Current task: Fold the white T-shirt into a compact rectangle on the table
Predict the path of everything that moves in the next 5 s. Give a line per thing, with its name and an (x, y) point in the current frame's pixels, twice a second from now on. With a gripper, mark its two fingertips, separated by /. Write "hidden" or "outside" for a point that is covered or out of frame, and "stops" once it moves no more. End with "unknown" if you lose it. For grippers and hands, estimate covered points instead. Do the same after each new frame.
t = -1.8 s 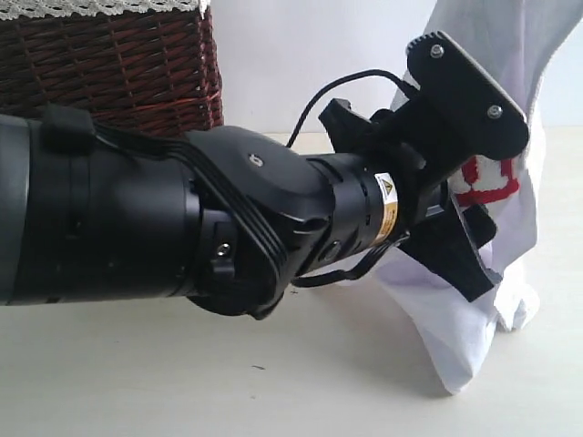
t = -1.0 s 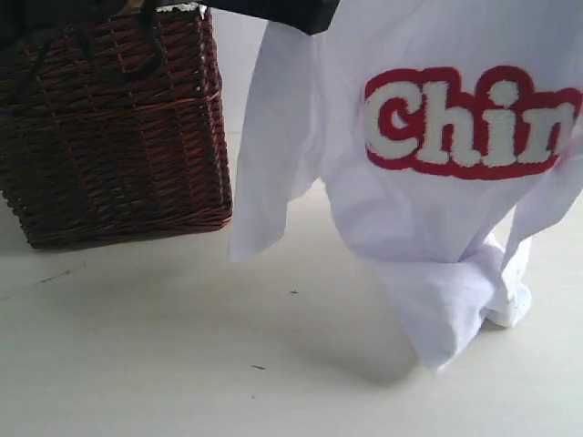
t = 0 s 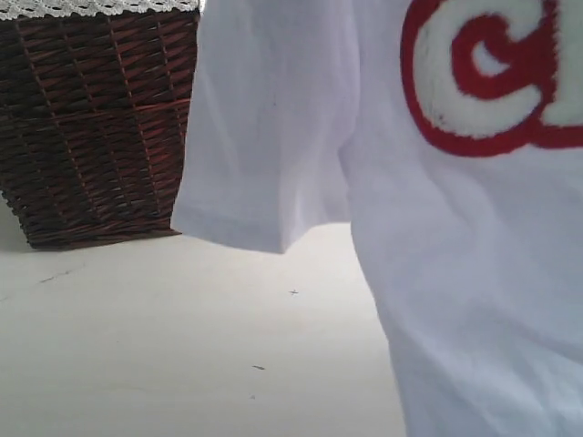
white T-shirt with red lettering: (428, 187) (436, 212) (449, 255) (457, 300) (457, 305) (457, 305) (457, 305) (457, 305) (457, 305) (437, 303) (432, 302)
left gripper: outside outside (280, 66)/(267, 71) (373, 119)/(364, 131) (464, 332)/(460, 320) (462, 398)/(465, 380) (428, 357)/(435, 345) (332, 250)/(323, 232) (393, 406)/(377, 403) (298, 363)/(278, 346) (226, 247)/(207, 236)
right gripper: outside outside (557, 65)/(570, 62) (578, 100)/(581, 97) (581, 73)/(581, 70) (581, 56)/(581, 55) (581, 56)/(581, 55) (581, 56)/(581, 55) (581, 64)/(581, 62) (575, 68)/(581, 66) (443, 136)/(466, 139)

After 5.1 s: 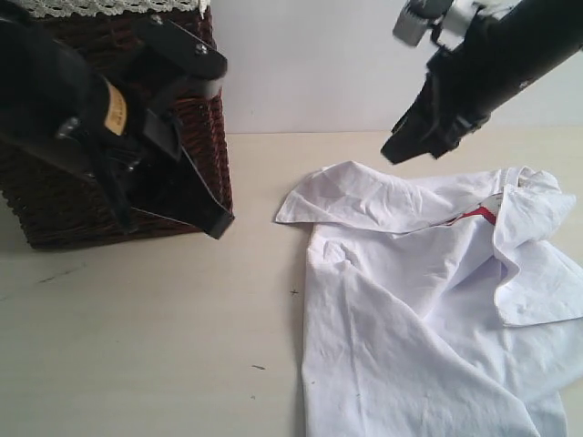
white T-shirt with red lettering: (432, 302) (432, 302) (433, 302) (434, 302) (428, 286) stops
left gripper: (214, 223)/(196, 214) (203, 228)/(188, 211) (193, 232)/(181, 208) (182, 237)/(173, 205) (182, 235)/(177, 202) (185, 252)/(179, 214) (184, 269)/(179, 231) (190, 269)/(185, 227) (192, 267)/(190, 226) (187, 278)/(184, 237) (186, 278)/(184, 237)
right gripper: (410, 153)/(437, 157) (404, 176)/(426, 177) (399, 198)/(414, 197) (394, 221)/(403, 217) (383, 107)/(392, 102) (396, 103)/(421, 94) (403, 141)/(415, 134) (413, 116)/(423, 112) (459, 122)/(481, 113) (504, 126)/(536, 122) (502, 180)/(533, 174)

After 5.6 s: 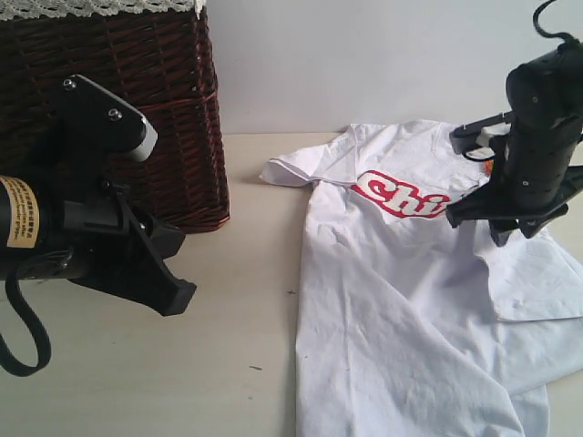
left gripper: (184, 279)/(183, 237) (184, 279)/(183, 237) (184, 279)/(183, 237) (184, 279)/(183, 237) (184, 279)/(183, 237) (184, 279)/(183, 237) (184, 279)/(184, 237) (184, 279)/(184, 237) (184, 279)/(184, 237) (184, 279)/(184, 237) (200, 291)/(201, 244)
right gripper: (499, 245)/(529, 237) (523, 227)/(545, 221) (546, 209)/(560, 205) (562, 208)/(570, 204) (571, 217)/(576, 213) (581, 226)/(581, 221) (581, 213)/(581, 209) (581, 228)/(581, 223) (581, 238)/(581, 234) outside outside

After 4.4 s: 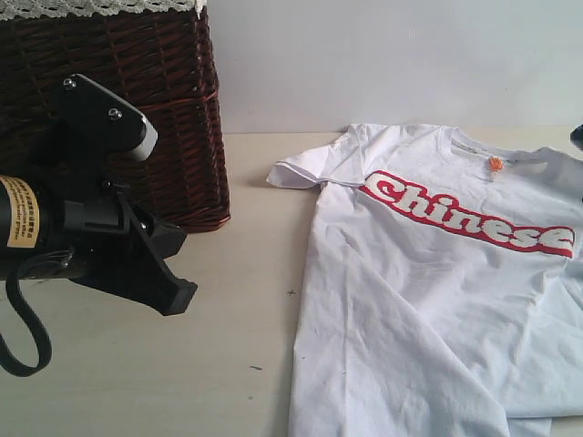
white T-shirt with red lettering: (436, 281) (436, 281) (436, 281) (436, 281) (436, 281) (434, 281) (405, 289) (365, 278) (361, 280) (359, 288) (357, 296)
left gripper: (184, 279)/(184, 237) (184, 279)/(184, 236) (266, 341)/(267, 275) (293, 366)/(300, 320) (321, 391)/(333, 365) (329, 413)/(343, 403) (222, 378)/(235, 368) (145, 335)/(157, 325) (224, 376)/(238, 366) (203, 419)/(220, 415) (214, 435)/(232, 435)
right gripper: outside outside (559, 180)/(567, 178) (545, 173)/(552, 172) (531, 167)/(538, 165) (520, 161)/(527, 159) (518, 161)/(525, 160) (514, 162)/(522, 161) (509, 165)/(515, 163) (504, 165)/(510, 163) (502, 163)/(508, 162)

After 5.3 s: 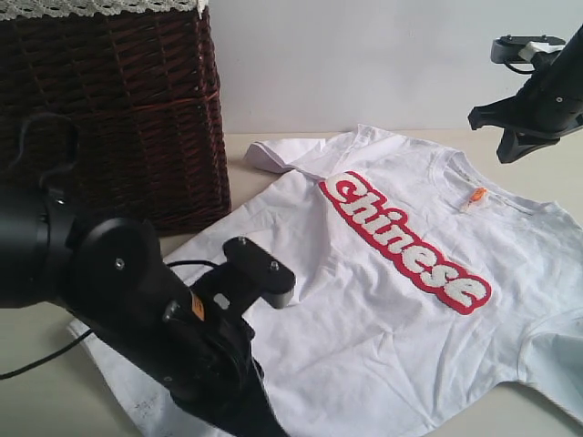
white T-shirt with red lettering: (355, 299) (355, 299) (355, 299) (356, 302) (357, 305) (354, 307) (349, 309) stops
left gripper: (260, 435)/(278, 435) (227, 435)/(245, 435) (214, 435)/(232, 435) (183, 435)/(201, 435) (152, 435)/(170, 435) (172, 435)/(190, 435) (176, 435)/(194, 435) outside outside outside outside
right gripper: (502, 163)/(508, 162) (502, 162)/(508, 161) (502, 162)/(508, 161) (497, 161)/(503, 160) (491, 160)/(498, 159) (467, 184)/(478, 181) (470, 213)/(481, 210) (485, 226)/(493, 224) (498, 229)/(505, 227) stops

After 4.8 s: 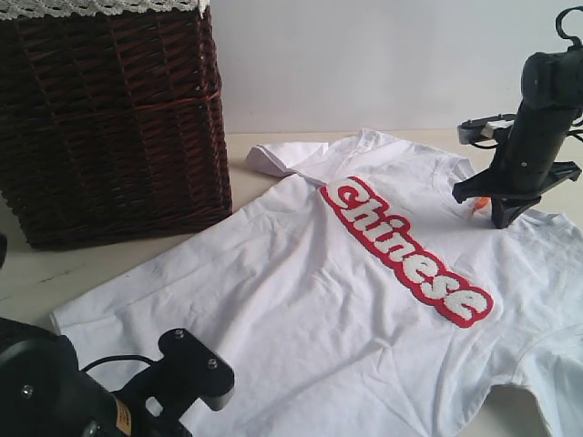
white T-shirt with red lettering: (348, 311) (347, 311) (339, 315) (338, 315) (338, 311) (337, 308) (335, 307) stops
left gripper: outside outside outside outside outside (82, 423)/(96, 414) (76, 428)/(90, 417) (69, 433)/(83, 421) (67, 435)/(80, 422) (80, 435)/(90, 412) (105, 435)/(118, 414)
right gripper: (498, 229)/(505, 227) (496, 227)/(502, 226) (492, 223)/(499, 221) (475, 213)/(482, 211) (473, 202)/(488, 198) (470, 192)/(493, 185) (472, 199)/(497, 194) (476, 210)/(500, 208) (480, 218)/(505, 218) (483, 211)/(514, 211) (483, 207)/(520, 206)

